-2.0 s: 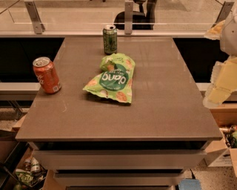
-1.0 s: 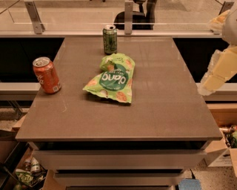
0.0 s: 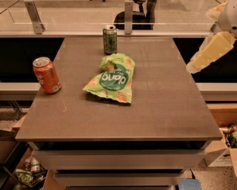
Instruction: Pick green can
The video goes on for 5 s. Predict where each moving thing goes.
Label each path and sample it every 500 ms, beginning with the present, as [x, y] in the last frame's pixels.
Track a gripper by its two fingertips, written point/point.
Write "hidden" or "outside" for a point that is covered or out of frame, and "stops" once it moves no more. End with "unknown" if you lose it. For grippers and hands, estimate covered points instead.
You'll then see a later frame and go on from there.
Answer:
robot gripper: [190, 69]/[207, 14] [187, 62]/[205, 13] [180, 58]/[202, 15] [172, 57]/[197, 19] [167, 55]/[194, 20] [162, 53]/[190, 19] [156, 49]/[183, 19] [147, 47]/[175, 19] [138, 46]/[163, 22] [130, 45]/[153, 24] [124, 45]/[148, 23]

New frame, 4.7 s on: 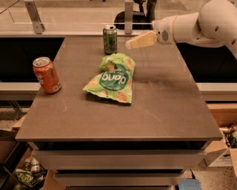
green can: [110, 40] [110, 40] [110, 40] [110, 40] [110, 40] [110, 40] [110, 40] [109, 40] [107, 40] [101, 42] [100, 43]
robot gripper: [128, 45]/[152, 23] [122, 44]/[145, 23] [116, 44]/[138, 24] [110, 44]/[133, 25] [107, 46]/[128, 26] [103, 47]/[123, 27] [97, 47]/[118, 27] [92, 47]/[114, 27] [92, 45]/[110, 28] [94, 41]/[101, 32] [94, 41]/[99, 33]

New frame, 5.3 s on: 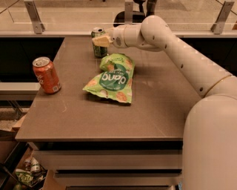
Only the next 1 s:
green can: [99, 43] [100, 39] [101, 36]
robot gripper: [93, 41]/[98, 33] [94, 37]/[100, 29] [95, 33]/[101, 26]

